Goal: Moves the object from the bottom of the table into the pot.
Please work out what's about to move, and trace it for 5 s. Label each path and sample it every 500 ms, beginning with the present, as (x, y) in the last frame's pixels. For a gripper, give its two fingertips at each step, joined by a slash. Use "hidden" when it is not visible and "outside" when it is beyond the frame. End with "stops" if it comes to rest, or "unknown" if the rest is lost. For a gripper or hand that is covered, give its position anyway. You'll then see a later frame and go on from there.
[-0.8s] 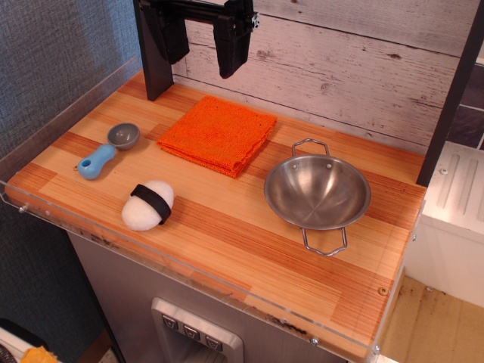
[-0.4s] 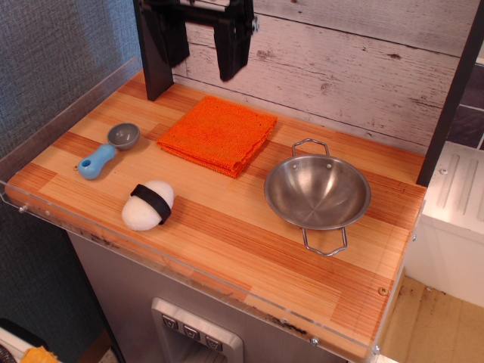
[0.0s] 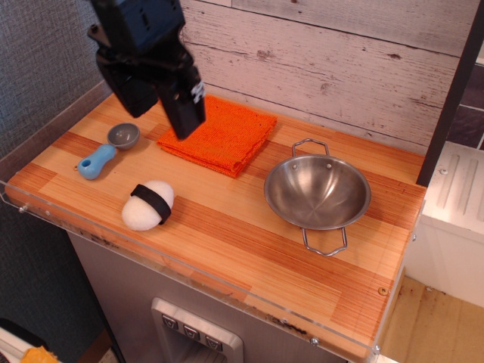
white plush sushi with black band: (148, 206) (148, 206) (148, 206) (148, 206) (148, 206) (153, 189) (215, 131) (271, 135) (299, 178) (302, 190) (302, 191)
black robot gripper: (140, 113)/(186, 136) (112, 138)/(156, 164) (97, 173)/(138, 199) (106, 212)/(146, 237) (119, 216)/(159, 239) (131, 207)/(161, 223) (193, 154)/(231, 165) (248, 159)/(289, 170) (263, 192)/(309, 208) (253, 179)/(308, 199) (184, 126)/(239, 142)

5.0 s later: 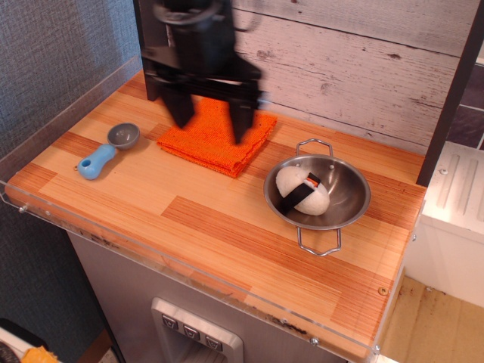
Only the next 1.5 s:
black robot gripper: (184, 126)/(239, 142) (150, 130)/(198, 148) (135, 135)/(181, 154) (135, 135)/(181, 154)

